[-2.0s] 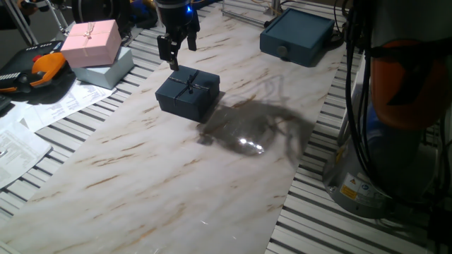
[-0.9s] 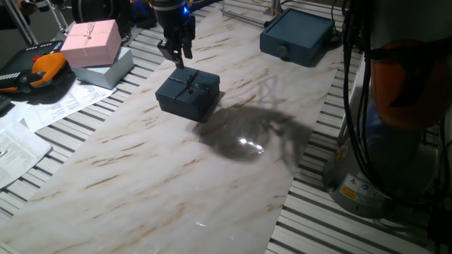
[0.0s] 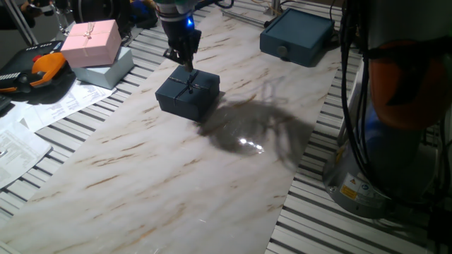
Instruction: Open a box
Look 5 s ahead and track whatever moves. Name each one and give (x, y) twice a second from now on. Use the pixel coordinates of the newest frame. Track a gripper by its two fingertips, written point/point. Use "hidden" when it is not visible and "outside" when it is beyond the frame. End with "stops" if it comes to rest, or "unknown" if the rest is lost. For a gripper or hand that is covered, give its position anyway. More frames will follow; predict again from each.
gripper: (189, 70)/(189, 70) (194, 72)/(194, 72) (195, 78)/(195, 78) (194, 74)/(194, 74) (194, 74)/(194, 74) (194, 74)/(194, 74) (194, 75)/(194, 75) (193, 76)/(193, 76) (187, 77)/(195, 76) (180, 75)/(199, 73) (177, 75)/(199, 73)

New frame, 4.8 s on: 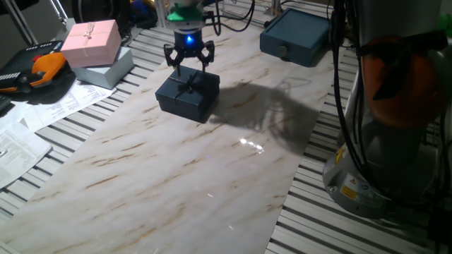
gripper: (179, 73)/(200, 72) (176, 76)/(198, 75) (177, 81)/(196, 79) (181, 83)/(196, 82) (183, 84)/(195, 82) (186, 85)/(191, 84) (188, 85)/(191, 84) (190, 81)/(192, 81) (190, 77)/(193, 77) (188, 74)/(190, 74) (186, 74)/(188, 74)

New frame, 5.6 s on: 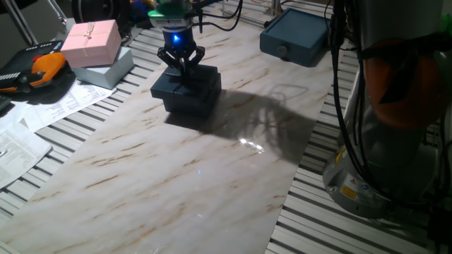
dark teal box lid with bow: (184, 83) (182, 89) (182, 92) (182, 92) (181, 92) (182, 92) (183, 92) (178, 92) (164, 95) (150, 102) (147, 107)
gripper: (183, 76)/(185, 76) (182, 82)/(184, 82) (182, 85)/(184, 85) (182, 85)/(184, 84) (182, 85)/(184, 84) (182, 84)/(184, 84) (182, 85)/(184, 84) (177, 84)/(179, 83) (160, 84)/(162, 84) (147, 92)/(149, 91) (143, 98)/(145, 97)

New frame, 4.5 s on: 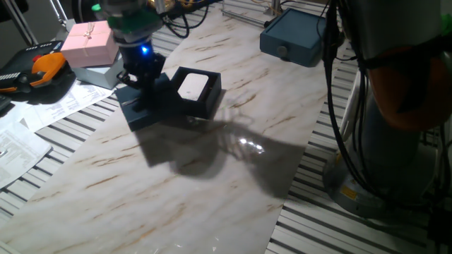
dark teal box lid with bow: (150, 102) (147, 107) (145, 113) (151, 119) (155, 121) (162, 131) (163, 134) (163, 136) (164, 138) stops
gripper: (147, 92)/(149, 91) (143, 98)/(145, 97) (144, 103)/(146, 102) (150, 110)/(151, 108) (154, 112)/(155, 110) (161, 123)/(162, 121) (162, 126)/(162, 124) (162, 127)/(162, 126) (162, 129)/(163, 127) (162, 130)/(164, 127) (161, 129)/(164, 122)

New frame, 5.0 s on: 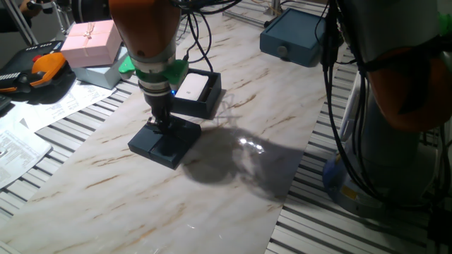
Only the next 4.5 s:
gripper: (161, 129)/(164, 122) (158, 117)/(160, 112) (155, 97)/(155, 97) (152, 83)/(152, 83) (151, 82)/(151, 82) (151, 83)/(151, 83) (148, 78)/(148, 78) (134, 74)/(134, 74) stops

